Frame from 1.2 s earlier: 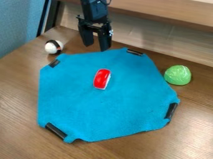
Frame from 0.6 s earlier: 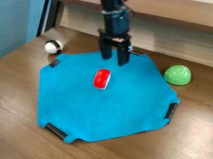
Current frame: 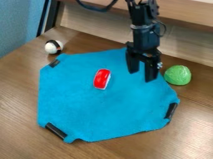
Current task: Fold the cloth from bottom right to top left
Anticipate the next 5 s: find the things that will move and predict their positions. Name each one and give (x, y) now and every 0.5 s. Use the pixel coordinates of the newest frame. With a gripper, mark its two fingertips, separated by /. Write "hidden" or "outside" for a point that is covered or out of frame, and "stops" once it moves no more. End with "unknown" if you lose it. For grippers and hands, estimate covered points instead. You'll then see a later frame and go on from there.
blue cloth with black tabs: (103, 95) (103, 95) (103, 95) (103, 95) (102, 95) (98, 95) (92, 92) (87, 89) (82, 85) (80, 84) (75, 87)
black robot gripper: (134, 72)/(151, 81) (146, 84)/(165, 95) (158, 95)/(179, 108) (167, 105)/(188, 118) (166, 106)/(176, 112) (158, 102)/(162, 103) (138, 76)/(142, 76) (109, 59)/(113, 59) (91, 48)/(94, 48) (79, 50)/(83, 50) (62, 67)/(67, 66)

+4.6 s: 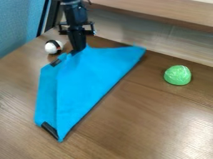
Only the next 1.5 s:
blue cloth with black tabs: (80, 84) (75, 87) stops
black robot gripper: (77, 51)/(81, 50) (62, 68)/(68, 67) (62, 69)/(74, 70) (73, 55)/(89, 58)

